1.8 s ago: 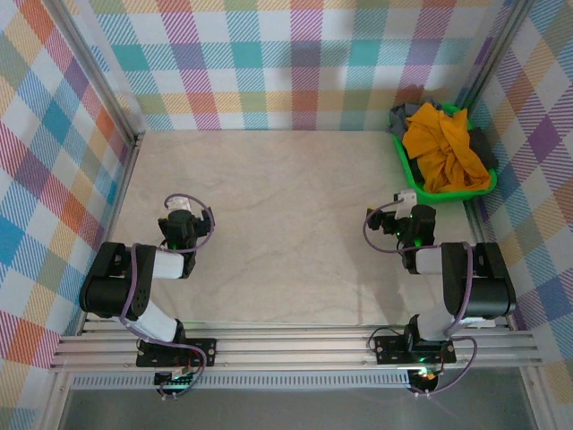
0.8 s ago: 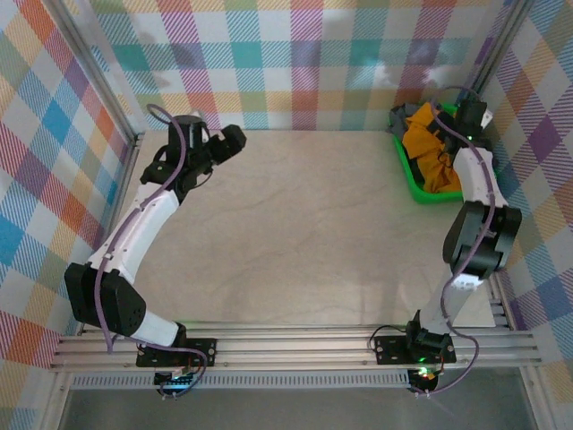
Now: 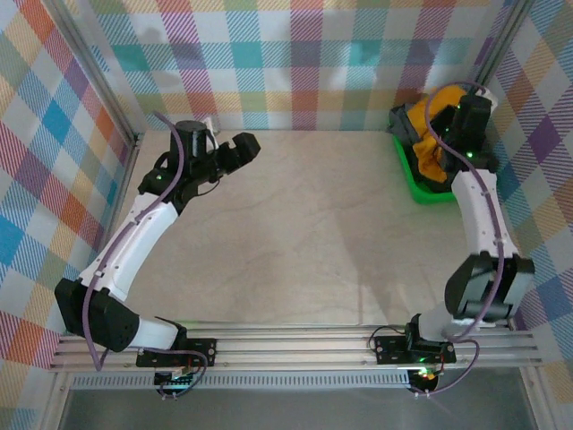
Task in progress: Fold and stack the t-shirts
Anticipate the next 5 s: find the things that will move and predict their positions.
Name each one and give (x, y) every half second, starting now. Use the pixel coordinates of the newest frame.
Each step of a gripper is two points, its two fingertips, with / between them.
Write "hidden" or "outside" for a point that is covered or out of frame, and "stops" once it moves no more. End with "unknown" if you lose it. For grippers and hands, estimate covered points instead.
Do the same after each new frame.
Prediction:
orange t-shirt: (440, 132) (353, 145) (260, 221) (260, 221) (262, 220) (273, 211) (293, 210) (282, 196) (287, 202) stops
robot's left gripper: (233, 158)/(256, 145) (210, 178)/(237, 161) (209, 215)/(233, 202) (207, 245)/(218, 233) (219, 253)/(230, 239) (214, 237)/(214, 237) (207, 193)/(208, 193) (212, 124)/(212, 124) (267, 148)/(281, 136) (244, 250)/(258, 235) (250, 249)/(251, 248)
robot's right gripper: (450, 113)/(451, 113) (316, 148)/(331, 147) (312, 187)/(327, 186) (262, 208)/(277, 204) (265, 212)/(265, 212) (298, 170)/(298, 170) (322, 194)/(323, 194) (303, 192)/(303, 192) (332, 214)/(345, 225) (315, 195)/(330, 199) (319, 209)/(324, 209)

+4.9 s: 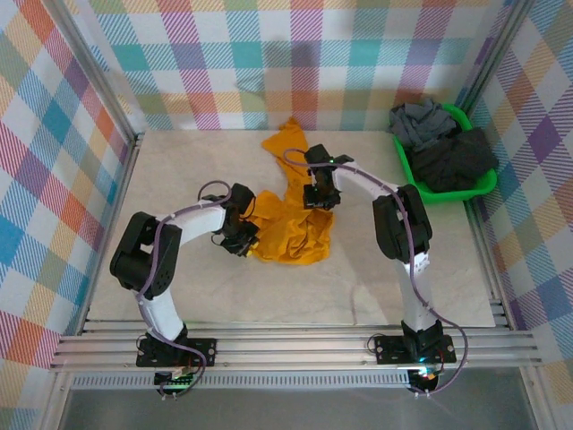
orange t-shirt: (291, 207) (283, 204) (274, 198) (263, 192) (252, 185) (256, 203) (257, 235) (244, 241) (244, 241) (244, 237) (248, 215)
robot's left gripper: (251, 252)/(254, 248) (239, 233)/(239, 233) (193, 192)/(194, 192) (240, 190)/(251, 181) (252, 198)/(260, 193) (275, 209)/(275, 209) (246, 257)/(247, 257) (234, 256)/(244, 255) (233, 252)/(248, 251) (199, 257)/(209, 251) (208, 220)/(219, 211)
robot's right gripper: (311, 206)/(321, 205) (339, 203)/(339, 203) (341, 225)/(341, 225) (333, 216)/(334, 217) (335, 212)/(337, 213) (337, 210)/(339, 211) (331, 206)/(336, 208) (302, 201)/(313, 206) (306, 210)/(317, 215) (308, 220)/(315, 223) (320, 200)/(326, 203)

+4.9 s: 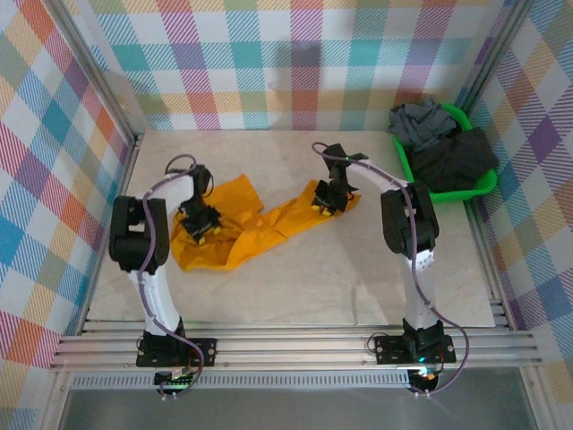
orange t-shirt: (245, 223) (257, 184) (257, 184) (257, 184) (257, 183) (256, 189) (255, 198) stops
robot's left gripper: (203, 242)/(213, 235) (214, 188)/(223, 178) (234, 204)/(239, 190) (240, 211)/(238, 196) (241, 209)/(241, 207) (233, 217)/(233, 216) (225, 265)/(233, 249) (242, 218)/(246, 214) (240, 224)/(250, 218) (242, 221)/(250, 216) (246, 223)/(251, 220)
robot's right gripper: (317, 209)/(323, 212) (323, 175)/(331, 179) (321, 187)/(331, 192) (323, 188)/(333, 194) (324, 192)/(334, 198) (324, 192)/(334, 198) (324, 198)/(334, 203) stops

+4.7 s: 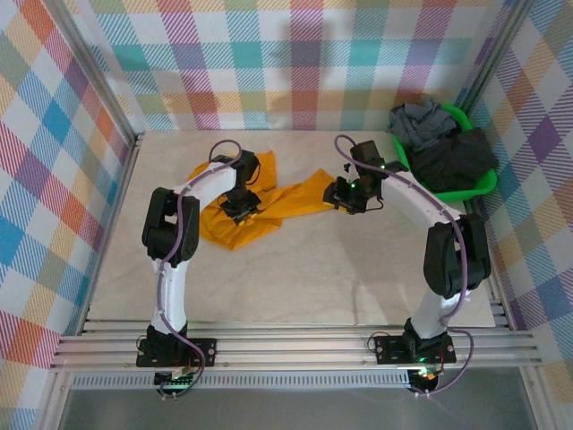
orange t-shirt: (255, 199) (255, 199) (255, 199) (255, 200) (253, 209) (251, 216) (249, 223) (250, 224) (251, 224) (255, 220) (270, 218)
robot's left gripper: (243, 223)/(250, 219) (246, 223)/(252, 220) (250, 224)/(251, 224) (249, 226)/(250, 225) (246, 280)/(247, 280) (212, 278)/(212, 278) (192, 276)/(193, 275) (197, 273)/(197, 273) (198, 274)/(198, 273) (199, 272)/(200, 272) (200, 265)/(201, 265)
robot's right gripper: (325, 202)/(335, 207) (325, 204)/(335, 209) (326, 204)/(335, 209) (334, 201)/(343, 206) (335, 184)/(344, 190) (323, 193)/(334, 196) (303, 197)/(314, 196) (313, 204)/(328, 201) (321, 203)/(323, 202) (331, 181)/(331, 181) (346, 159)/(346, 159)

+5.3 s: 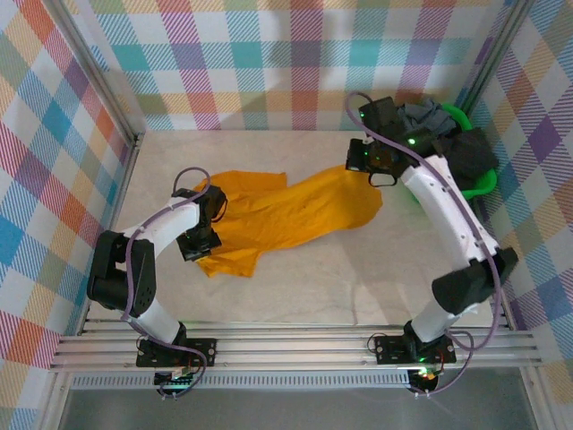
orange t-shirt: (279, 216) (281, 216) (280, 205) (282, 216) (285, 228) (285, 228) (284, 227) (282, 222) (299, 197) (277, 163) (270, 180)
robot's left gripper: (198, 258)/(198, 258) (194, 249)/(194, 248) (192, 215)/(192, 215) (187, 241)/(187, 241) (189, 242)/(190, 242) (190, 242)/(191, 242) (190, 242)/(191, 242) (194, 233)/(194, 233) (190, 154)/(191, 154) (120, 114)/(120, 114) (130, 72)/(130, 72)
robot's right gripper: (359, 159)/(359, 159) (370, 159)/(371, 159) (372, 122)/(372, 122) (383, 204)/(383, 204) (374, 218)/(388, 226) (386, 268)/(394, 274) (385, 270)/(387, 271) (388, 238)/(389, 238) (396, 145)/(396, 146) (422, 109)/(422, 109) (404, 88)/(404, 88)

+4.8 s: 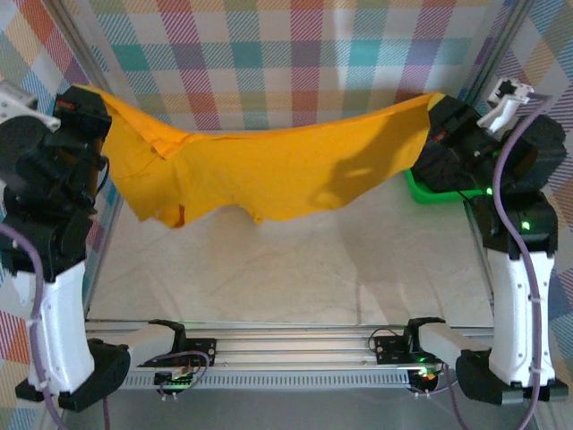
orange t-shirt: (263, 163) (281, 204) (276, 92) (287, 148) (283, 185) (284, 191) (272, 205) (277, 208) stops
robot's left gripper: (89, 88)/(89, 88) (174, 96)/(174, 96) (133, 35)/(133, 34) (200, 181)/(201, 180) (208, 219)/(211, 211) (205, 205)/(208, 201) (190, 247)/(192, 243) (194, 241)/(196, 237) (184, 247)/(192, 236) (209, 314)/(220, 304) (222, 305)/(224, 303)
robot's right gripper: (434, 97)/(434, 97) (372, 92)/(372, 92) (404, 21)/(404, 21) (402, 150)/(402, 150) (385, 208)/(394, 216) (359, 209)/(365, 214) (348, 218)/(356, 222) (356, 225)/(365, 229) (363, 215)/(375, 222) (369, 241)/(383, 250) (372, 249)/(385, 258)

